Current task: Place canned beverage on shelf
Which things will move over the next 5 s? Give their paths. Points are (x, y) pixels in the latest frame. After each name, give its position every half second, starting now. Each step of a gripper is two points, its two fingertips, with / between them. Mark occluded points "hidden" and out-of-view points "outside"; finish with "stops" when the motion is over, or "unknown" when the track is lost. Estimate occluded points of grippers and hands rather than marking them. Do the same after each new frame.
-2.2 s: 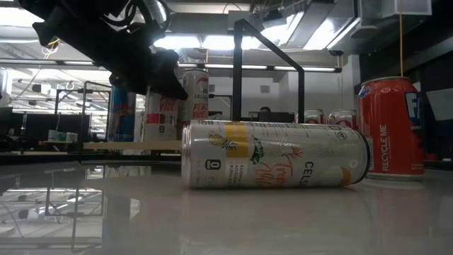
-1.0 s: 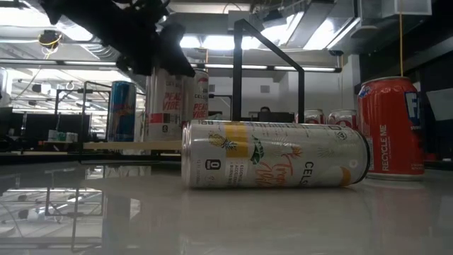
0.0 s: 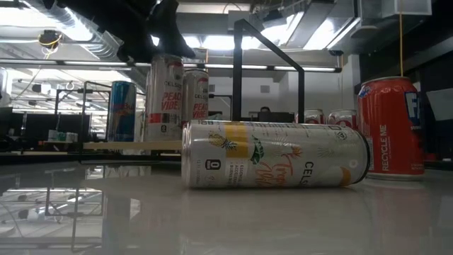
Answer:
robot's left gripper: (178, 63)/(194, 56) (174, 29)/(188, 11) (158, 52)/(169, 36) (156, 56)/(170, 43) (159, 46)/(174, 34) (157, 52)/(169, 45) (151, 61)/(164, 54) (158, 82)/(173, 79) (159, 87)/(177, 82) (159, 89)/(178, 85) (156, 66)/(172, 57)

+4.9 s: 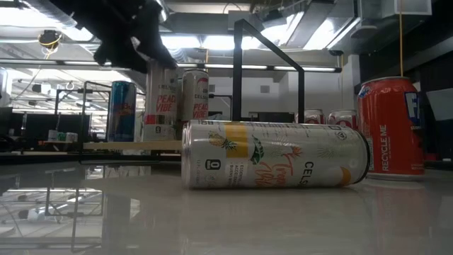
white Celsius Tropical Vibe can: (275, 154) (275, 154) (275, 154) (275, 154) (275, 154) (275, 154) (272, 154) (269, 154) (264, 154) (258, 154) (252, 154)
robot's left gripper: (157, 72)/(174, 64) (153, 39)/(166, 24) (153, 20)/(161, 0) (147, 3)/outside outside (145, 8)/outside (147, 10)/outside (147, 7)/outside (162, 10)/outside (160, 107)/(147, 78) (173, 136)/(170, 116)
robot's right gripper: outside outside outside outside outside (372, 41)/(321, 56) (363, 109)/(320, 104) (350, 169)/(314, 151) (350, 188)/(316, 167) (340, 185)/(313, 167) (333, 182)/(309, 166)

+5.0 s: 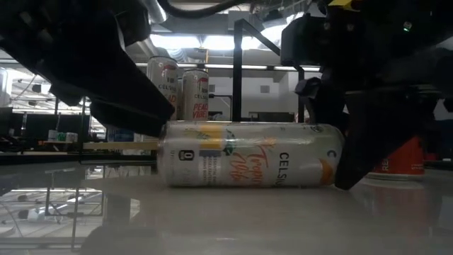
white Celsius Tropical Vibe can: (252, 154) (219, 132) (188, 99) (185, 84) (185, 79) (171, 131) (167, 152) (168, 153) (165, 154) (161, 155) (156, 156)
robot's left gripper: (173, 136)/(170, 116) (170, 145)/(162, 125) (165, 149)/(153, 131) (168, 147)/(158, 127) (170, 145)/(163, 125) (158, 147)/(140, 123) (171, 135)/(163, 112) (165, 124)/(152, 92) (137, 110)/(114, 65) (132, 106)/(106, 60) (128, 83)/(91, 15)
robot's right gripper: (333, 182)/(309, 166) (313, 134)/(288, 130) (273, 53)/(255, 70) (236, 21)/(229, 46) (215, 8)/(215, 35) (210, 10)/(212, 36) (224, 20)/(221, 44) (228, 16)/(223, 43) (239, 34)/(228, 63) (258, 69)/(238, 93) (297, 97)/(259, 117)

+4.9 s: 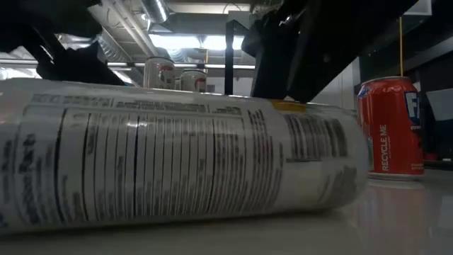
white Celsius Tropical Vibe can: (159, 156) (142, 156) (140, 156) (138, 156) (140, 156) (162, 155) (238, 155) (265, 155) (271, 155) (220, 92) (180, 44)
robot's left gripper: (129, 95)/(96, 37) (121, 58)/outside (105, 107)/(31, 39) (49, 109)/outside (44, 175)/outside (100, 167)/outside (144, 151)/(114, 139) (158, 136)/(147, 122) (165, 125)/(155, 107) (133, 54)/(88, 9) outside
robot's right gripper: (296, 95)/(258, 115) (301, 128)/(261, 142) (289, 130)/(255, 144) (292, 131)/(257, 145) (293, 130)/(257, 146) (308, 141)/(259, 156) (312, 138)/(256, 155) (323, 168)/(272, 162) (310, 181)/(280, 176) (290, 158)/(263, 161) outside/(194, 27)

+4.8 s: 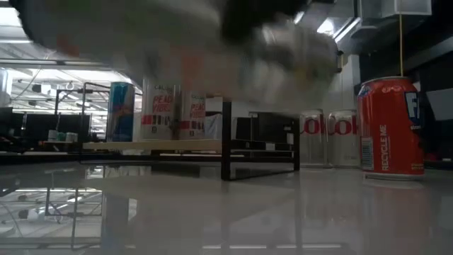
robot's left gripper: (106, 13)/outside outside outside outside outside outside outside outside outside stops
robot's right gripper: (224, 34)/(209, 84) outside outside outside outside outside outside outside outside outside outside

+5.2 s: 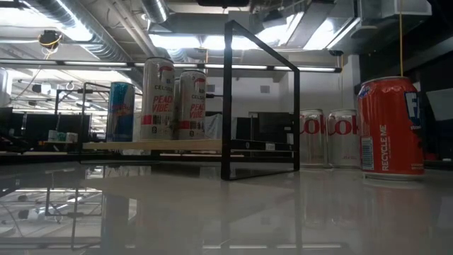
white Celsius Tropical Vibe can: hidden hidden hidden hidden hidden hidden (99, 86) (117, 95) (127, 101) stops
robot's left gripper: outside outside outside outside outside (100, 25)/(107, 6) (97, 75)/(107, 68) (118, 87)/(130, 81) stops

